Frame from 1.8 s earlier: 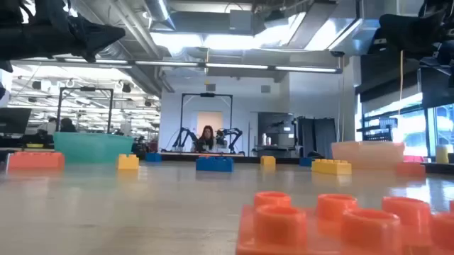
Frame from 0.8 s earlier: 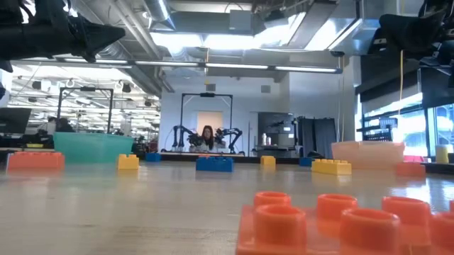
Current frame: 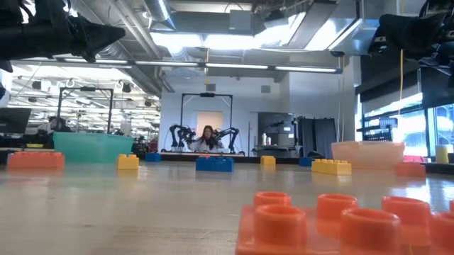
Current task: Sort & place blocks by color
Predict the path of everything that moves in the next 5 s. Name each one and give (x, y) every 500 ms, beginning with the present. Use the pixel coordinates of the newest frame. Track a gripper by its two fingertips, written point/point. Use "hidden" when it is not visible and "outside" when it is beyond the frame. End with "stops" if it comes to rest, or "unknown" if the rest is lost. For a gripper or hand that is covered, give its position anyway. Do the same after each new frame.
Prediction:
robot's left gripper: (125, 33)/(125, 33) (119, 35)/(119, 35) (122, 62)/(122, 62) (124, 66)/(124, 66) (124, 69)/(124, 69) (126, 81)/(126, 81) (126, 83)/(131, 77) (122, 101)/(137, 89) (135, 126)/(134, 125) (136, 141)/(131, 145) (128, 158)/(125, 163)
robot's right gripper: (382, 19)/(381, 19) (379, 20)/(378, 20) (359, 39)/(358, 40) (356, 83)/(356, 84) (356, 93)/(356, 94) stops

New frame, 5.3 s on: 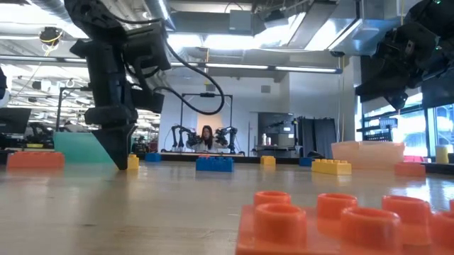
small yellow block: (128, 162) (128, 162) (155, 116) (158, 95) (123, 113) (118, 120) (113, 127) hidden hidden hidden hidden
robot's left gripper: (127, 168)/(124, 173) (125, 171)/(122, 173) (163, 123)/(165, 122) (157, 90)/(164, 89) (120, 118)/(128, 119) (103, 137)/(112, 138) (113, 129)/(121, 130) (100, 129)/(109, 131) (96, 128)/(110, 131) (91, 141)/(105, 144) (101, 139)/(115, 142)
robot's right gripper: (357, 94)/(357, 94) (357, 94)/(357, 94) (357, 94)/(357, 94) (356, 92)/(356, 93) (342, 56)/(342, 56) (341, 47)/(341, 48) (341, 47)/(341, 48) (341, 44)/(340, 44) (340, 40)/(340, 40) stops

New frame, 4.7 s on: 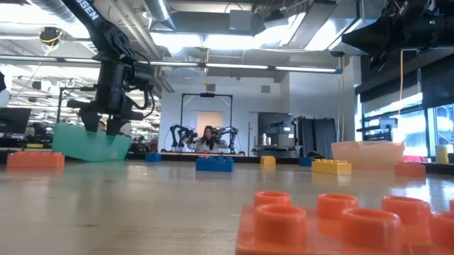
green plastic bin: (91, 144) (106, 147) (113, 148) (111, 148) (107, 148) stops
robot's left gripper: (95, 142)/(109, 145) (114, 138)/(128, 139) (133, 120)/(145, 117) (149, 139)/(159, 138) (131, 143)/(140, 145) (144, 109)/(155, 106) (143, 84)/(153, 79) (149, 76)/(151, 65) (148, 59)/(141, 42) (151, 71)/(147, 61) (150, 76)/(150, 71)
robot's right gripper: (340, 40)/(340, 40) (340, 40)/(340, 41) (341, 39)/(340, 40) (341, 39)/(340, 40) (341, 39)/(340, 40) (341, 47)/(341, 47) (336, 57)/(337, 59) (337, 69)/(343, 79) (344, 79)/(351, 89) (335, 77)/(342, 88) (333, 76)/(341, 87)

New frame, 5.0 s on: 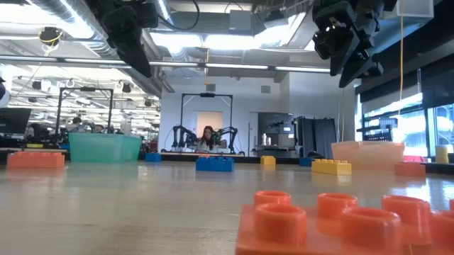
long yellow block: (331, 167) (331, 167) (331, 167) (331, 167) (331, 167) (331, 167) (331, 167) (318, 164) (276, 130) (226, 59) (219, 33)
robot's left gripper: (150, 76)/(150, 71) (150, 76)/(150, 71) (150, 76)/(150, 71) (150, 76)/(150, 71) (150, 76)/(150, 71) (151, 76)/(150, 71) (151, 76)/(150, 71) (151, 76)/(150, 71) (165, 66)/(164, 61) (185, 43)/(178, 45) (195, 11)/(183, 18)
robot's right gripper: (333, 76)/(341, 87) (336, 80)/(345, 90) (329, 76)/(341, 89) (338, 111)/(353, 119) (326, 147)/(341, 151) (329, 166)/(344, 166) (332, 178)/(343, 177) (327, 174)/(336, 173) (277, 137)/(284, 140) (228, 57)/(231, 68) (221, 29)/(221, 44)

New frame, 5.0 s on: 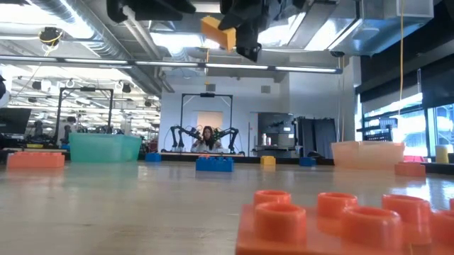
long yellow block: (219, 33) (214, 21) (213, 19) (213, 18) (213, 20) (208, 31) (173, 67) (123, 98) (111, 117) (108, 134) (106, 147)
robot's left gripper: (195, 11)/(183, 18) (212, 5)/(201, 18) (216, 8)/(204, 21) (217, 13)/(209, 23) (213, 19)/(208, 25) (210, 32)/(206, 36) (171, 64)/(171, 67) (115, 100)/(118, 101) (103, 118)/(107, 120) (99, 132)/(106, 135) (110, 114)/(116, 116)
robot's right gripper: (221, 29)/(221, 44) (216, 19)/(216, 35) (216, 17)/(215, 33) (215, 14)/(214, 30) (215, 14)/(214, 31) (225, 15)/(224, 37) (275, 23)/(278, 34) (280, 17)/(282, 28) (281, 18)/(284, 28) (281, 18)/(284, 28) (278, 28)/(283, 38)

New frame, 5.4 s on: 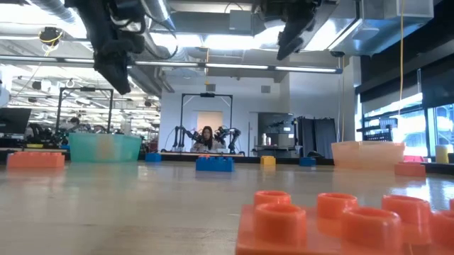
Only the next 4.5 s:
long blue block: (214, 164) (214, 164) (214, 164) (214, 164) (215, 164) (215, 164) (210, 161) (222, 142) (267, 97) (323, 82)
robot's left gripper: (125, 93)/(128, 92) (125, 86)/(127, 84) (123, 87)/(124, 85) (123, 87)/(124, 85) (123, 87)/(124, 85) (123, 87)/(125, 85) (122, 87)/(124, 85) (122, 87)/(124, 85) (123, 87)/(124, 85) (150, 74)/(150, 71)
robot's right gripper: (282, 49)/(278, 61) (241, 99)/(238, 106) (215, 138)/(216, 143) (213, 155)/(214, 157) (217, 150)/(218, 151) (218, 154)/(220, 155) (222, 179)/(223, 180) (227, 165)/(228, 166) (270, 96)/(273, 96) (326, 86)/(331, 84)

